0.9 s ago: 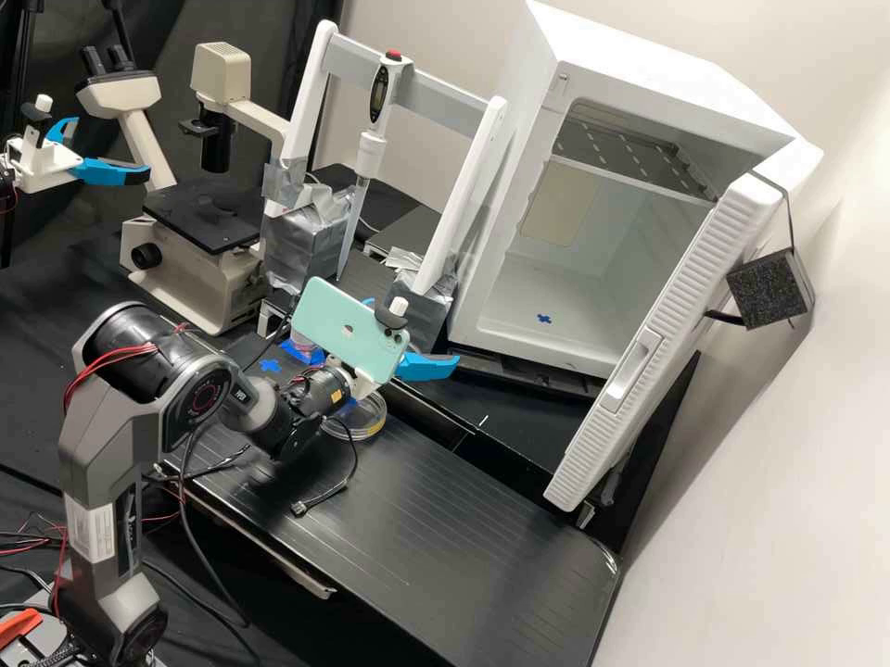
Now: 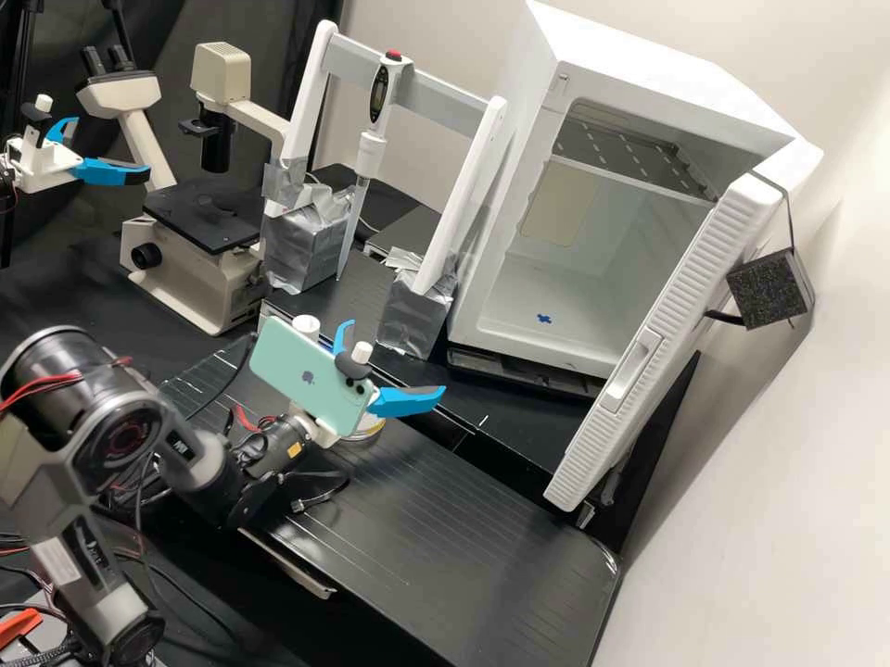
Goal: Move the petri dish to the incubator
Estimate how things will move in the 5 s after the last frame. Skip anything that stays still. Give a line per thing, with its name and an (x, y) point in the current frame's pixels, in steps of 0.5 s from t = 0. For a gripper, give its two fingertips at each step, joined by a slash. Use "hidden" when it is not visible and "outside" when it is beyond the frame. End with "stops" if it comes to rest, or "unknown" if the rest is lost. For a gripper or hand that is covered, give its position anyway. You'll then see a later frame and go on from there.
clear petri dish with blue tape: (353, 410) (353, 410) (353, 410) (353, 410) (353, 410) (353, 410) (362, 410) (371, 410) (380, 410) (424, 408) (508, 358)
robot's right gripper: (434, 398)/(344, 331) (409, 412)/(309, 352) (401, 428)/(300, 372) (400, 433)/(300, 376) (402, 431)/(303, 376) (399, 422)/(317, 376) (404, 423)/(323, 374) (405, 423)/(324, 375) (430, 434)/(354, 372) (483, 446)/(416, 373) (567, 383)/(499, 314)

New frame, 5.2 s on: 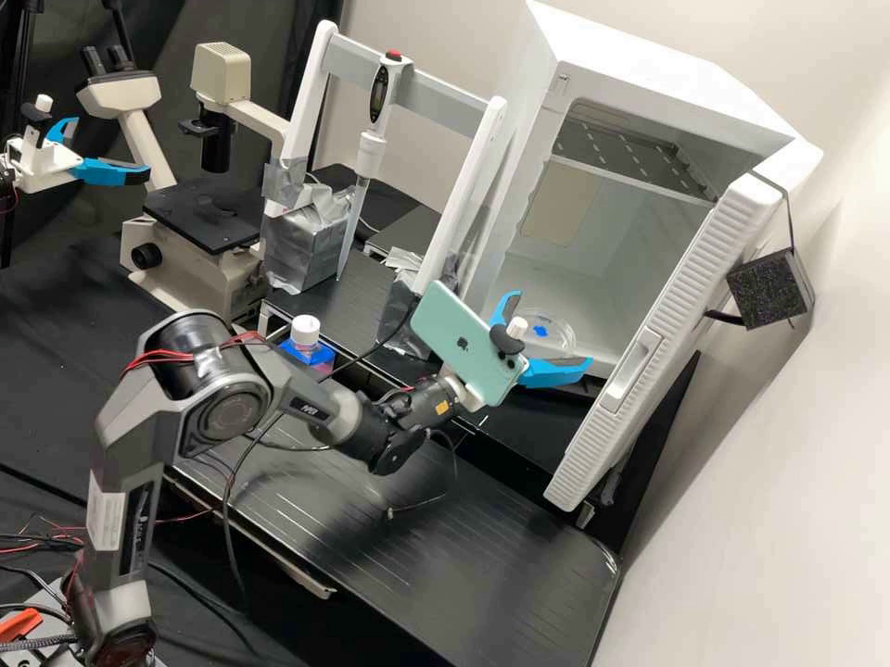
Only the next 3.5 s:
clear petri dish with blue tape: (541, 338) hidden hidden hidden (560, 327) stops
robot's right gripper: (587, 361)/(519, 295) (600, 338)/(535, 284) (596, 335)/(532, 288) (598, 341)/(534, 294) (607, 352)/(531, 296) (601, 353)/(522, 297) (595, 363)/(512, 300) (546, 409)/(463, 327)

